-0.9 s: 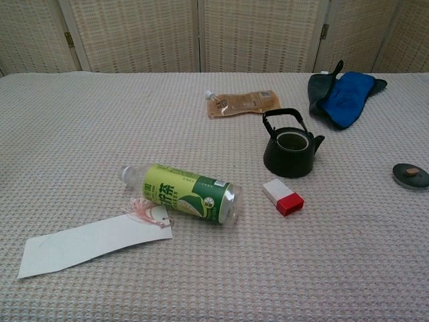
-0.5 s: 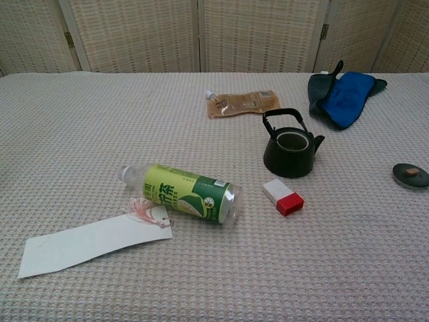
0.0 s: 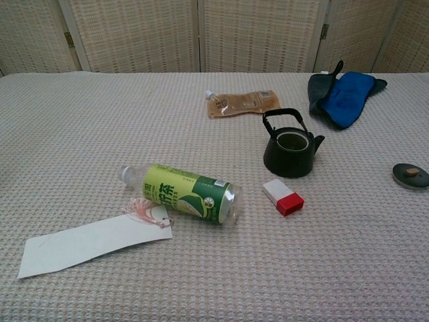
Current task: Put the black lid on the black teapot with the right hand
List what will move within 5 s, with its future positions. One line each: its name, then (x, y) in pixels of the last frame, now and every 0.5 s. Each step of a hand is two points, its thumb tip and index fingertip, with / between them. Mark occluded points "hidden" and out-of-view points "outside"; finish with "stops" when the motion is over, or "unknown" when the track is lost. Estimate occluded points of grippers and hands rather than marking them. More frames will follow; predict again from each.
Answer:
black teapot lid with wooden knob: (411, 176) (411, 176) (411, 176) (411, 176) (411, 177) (412, 177) (404, 168) (349, 121) (311, 128) (297, 135) (293, 139)
right robot hand: outside outside (428, 182)/(398, 146) (423, 188)/(395, 153) (415, 194)/(392, 162) (411, 192)/(392, 166) (402, 182)/(384, 158) (349, 134)/(331, 112) (312, 140)/(293, 120) (302, 139)/(276, 115) (311, 143)/(280, 113)

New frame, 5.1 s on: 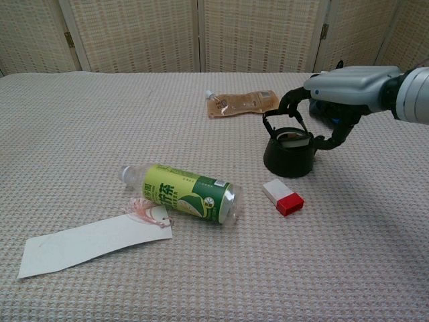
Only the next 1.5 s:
right robot hand: (314, 144)/(281, 113) (321, 163)/(299, 136) (332, 157)/(308, 125) (395, 125)/(361, 74)

